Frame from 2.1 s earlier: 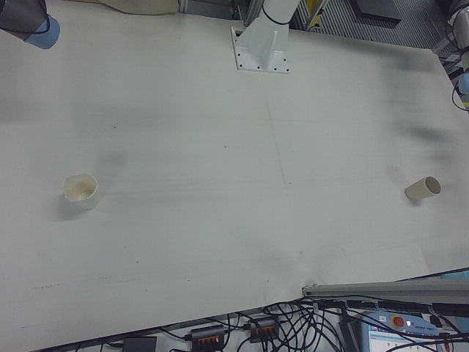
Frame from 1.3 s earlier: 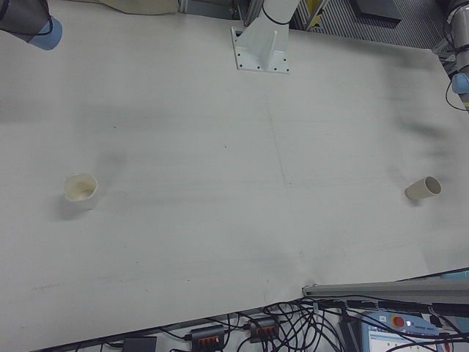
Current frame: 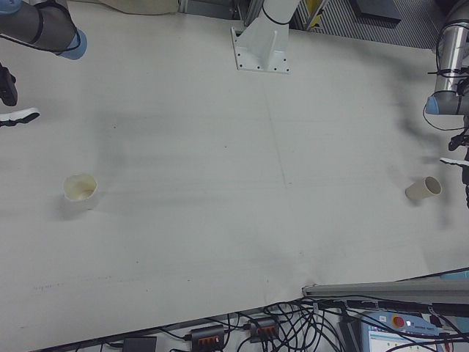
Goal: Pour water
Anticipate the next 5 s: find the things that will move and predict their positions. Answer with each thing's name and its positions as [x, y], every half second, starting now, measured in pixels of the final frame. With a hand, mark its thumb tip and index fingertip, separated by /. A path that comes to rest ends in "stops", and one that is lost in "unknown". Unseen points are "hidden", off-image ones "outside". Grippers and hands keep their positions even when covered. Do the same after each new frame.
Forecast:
beige paper cup: [423, 188] [423, 188] [423, 188] [422, 188] [421, 188] [419, 188] [419, 186] [419, 184] [423, 184] [433, 185] [438, 185]
left robot hand: [39, 113]/[0, 220] [46, 115]/[2, 223] [53, 117]/[3, 227] [57, 118]/[4, 229] [57, 118]/[4, 229] [57, 119]/[4, 230] [57, 118]/[4, 229] [56, 118]/[3, 229] [48, 121]/[1, 230] [36, 132]/[3, 231] [52, 145]/[19, 232]
right robot hand: [440, 159]/[468, 206] [430, 162]/[461, 209] [420, 165]/[453, 212] [413, 168]/[446, 214] [410, 169]/[443, 216] [407, 171]/[440, 218] [407, 170]/[430, 209] [407, 169]/[421, 199] [409, 174]/[418, 193] [416, 184]/[425, 193] [421, 183]/[430, 193]

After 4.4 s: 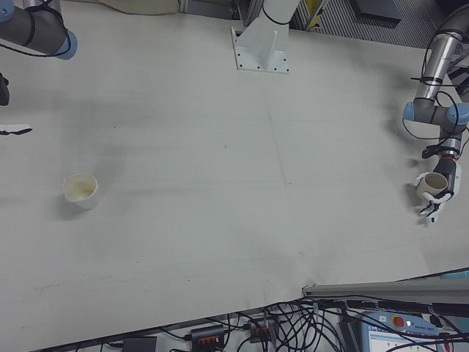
white paper cup: [81, 191] [80, 190] [79, 189] [79, 187] [80, 188] [81, 190] [81, 191] [83, 191] [89, 191] [97, 186] [109, 176]
beige paper cup: [432, 186] [437, 185] [443, 184] [448, 183] stops
left robot hand: [32, 129]/[0, 231] [48, 142]/[15, 232] [65, 155]/[31, 232] [81, 168]/[46, 233] [84, 167]/[50, 232] [86, 165]/[53, 230] [94, 165]/[65, 229] [105, 170]/[83, 225] [108, 178]/[97, 218] [113, 177]/[111, 210] [123, 164]/[125, 203]
right robot hand: [415, 184]/[424, 194] [420, 184]/[429, 193] [425, 183]/[435, 192] [430, 183]/[441, 191] stops

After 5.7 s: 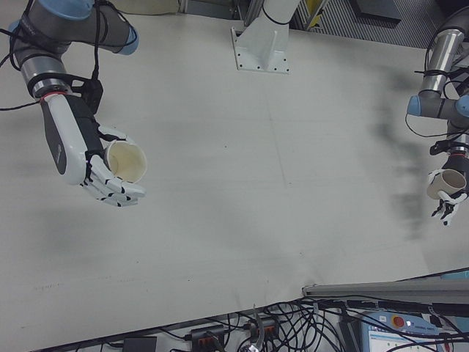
white paper cup: [125, 161] [172, 107] [221, 83] [275, 117] [282, 125] [210, 89] [109, 36] [28, 111] [5, 169] [11, 199] [14, 216]
beige paper cup: [446, 184] [385, 167] [344, 155] hidden [301, 145] [347, 155] [410, 169] [444, 171] [453, 172] [451, 175] [447, 176]
left robot hand: [136, 145]/[144, 193] [178, 92]/[205, 143] [224, 68]/[260, 117] [279, 104]/[304, 139] [288, 114]/[310, 142] [226, 92]/[239, 115] [140, 59]/[139, 77] [50, 127]/[37, 149] [25, 175]/[7, 201] [39, 198]/[17, 229] [45, 188]/[12, 237]
right robot hand: [429, 183]/[438, 192] [369, 165]/[373, 174] [315, 148]/[314, 159] [272, 132]/[267, 148] [282, 140]/[279, 158] [331, 152]/[333, 167] [394, 164]/[399, 176] [430, 167]/[438, 176] [439, 170]/[447, 178] [436, 174]/[444, 181] [432, 173]/[439, 183]

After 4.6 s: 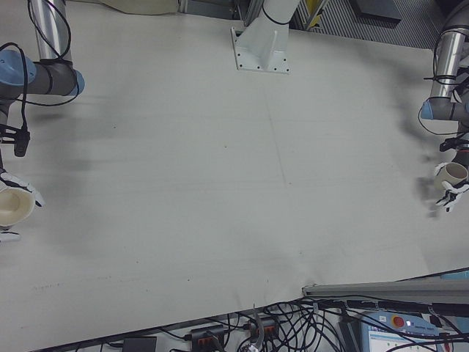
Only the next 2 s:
white paper cup: [13, 208] [15, 220] [16, 231] [11, 236] [7, 241]
beige paper cup: [451, 176] [445, 176] [439, 176] [423, 188] [410, 197]
left robot hand: [42, 205]/[20, 237] [46, 182]/[9, 238] [49, 162]/[0, 238] [45, 161]/[0, 237] [42, 160]/[0, 236]
right robot hand: [435, 175]/[443, 182] [431, 172]/[437, 183] [428, 170]/[433, 186] [439, 168]/[443, 199] [448, 167]/[451, 209]

